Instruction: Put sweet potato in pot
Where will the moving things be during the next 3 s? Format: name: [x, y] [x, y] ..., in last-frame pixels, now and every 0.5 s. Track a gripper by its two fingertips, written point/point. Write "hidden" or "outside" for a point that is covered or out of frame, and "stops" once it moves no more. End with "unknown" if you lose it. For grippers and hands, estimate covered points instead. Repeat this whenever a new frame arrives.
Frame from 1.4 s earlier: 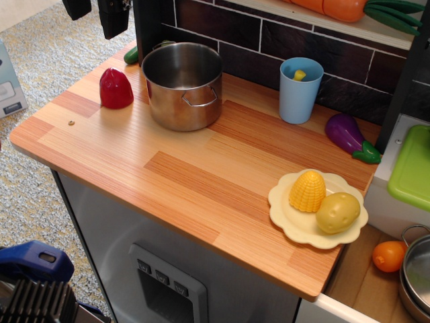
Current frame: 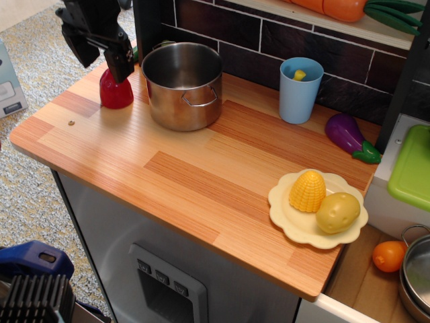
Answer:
red toy sweet potato: [116, 89] [117, 89] [118, 90] [119, 80] [126, 18] [197, 11] [177, 75]
black robot gripper: [91, 63]/[124, 79] [97, 79]/[129, 93] [102, 88]/[131, 99] [104, 80]/[132, 92] [109, 15]/[140, 32] [179, 7]/[213, 23] [183, 5]/[228, 24]

